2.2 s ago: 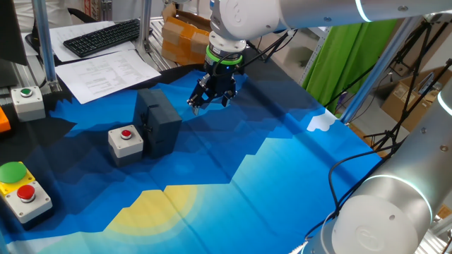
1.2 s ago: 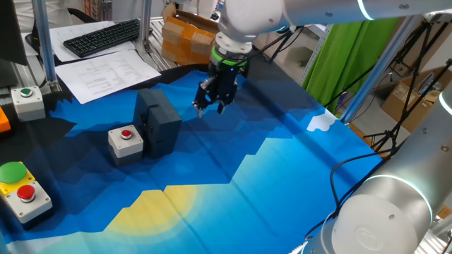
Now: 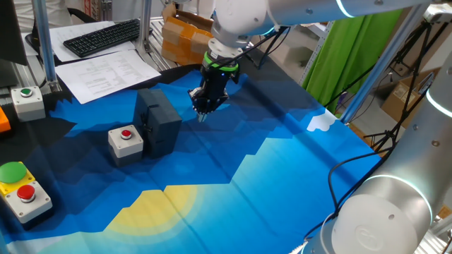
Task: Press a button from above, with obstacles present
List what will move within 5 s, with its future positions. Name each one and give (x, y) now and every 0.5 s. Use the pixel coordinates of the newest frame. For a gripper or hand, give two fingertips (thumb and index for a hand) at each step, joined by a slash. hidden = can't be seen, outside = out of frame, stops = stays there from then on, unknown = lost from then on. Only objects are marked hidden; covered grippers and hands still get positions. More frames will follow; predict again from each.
gripper: (200, 120)/(200, 120) (195, 118)/(195, 118) (184, 108)/(184, 108) (166, 102)/(166, 102) (158, 104)/(158, 104) (157, 104)/(157, 104) (157, 104)/(157, 104) (157, 104)/(157, 104) (137, 111)/(137, 111) (127, 120)/(127, 120) (123, 128)/(123, 128)

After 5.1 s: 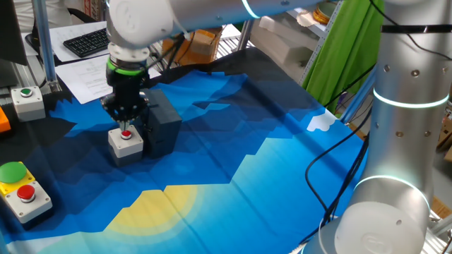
gripper: (124, 129)/(124, 129) (129, 134)/(129, 134) (128, 135)/(128, 135) (128, 135)/(128, 135) (128, 133)/(128, 133) (128, 132)/(129, 132) (120, 136)/(131, 134) stops

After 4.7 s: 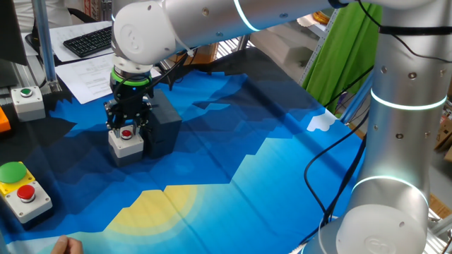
human hand: (64, 237)/(69, 243) (60, 235)/(66, 241) (60, 225)/(65, 233) (75, 215)/(79, 227) (77, 221)/(80, 232) (76, 223)/(80, 233) (75, 223)/(79, 234) (75, 223)/(79, 234) (74, 223)/(79, 234) stops
gripper: (119, 136)/(132, 134) (113, 136)/(126, 134) (110, 137)/(112, 137) (116, 134)/(116, 134) (112, 133)/(118, 132) (115, 134)/(122, 132) (117, 134)/(123, 133) (115, 136)/(127, 133) (118, 136)/(125, 135) (118, 136)/(125, 134) (116, 136)/(129, 133)

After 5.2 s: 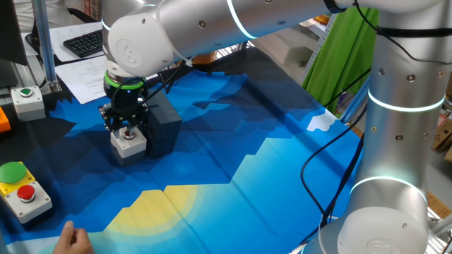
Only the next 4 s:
human hand: (70, 222)/(74, 233) (67, 223)/(73, 232) (64, 224)/(71, 230) (62, 225)/(70, 229) (82, 197)/(95, 196) (102, 169)/(119, 163) (110, 156)/(129, 150) (82, 200)/(89, 208) (90, 222)/(95, 230)
gripper: (117, 136)/(128, 134) (119, 136)/(126, 135) (120, 131)/(127, 129) (126, 123)/(129, 123) (144, 113)/(144, 113) (168, 101)/(168, 101) (176, 97)/(176, 97) (181, 101)/(181, 101) (183, 102)/(183, 102)

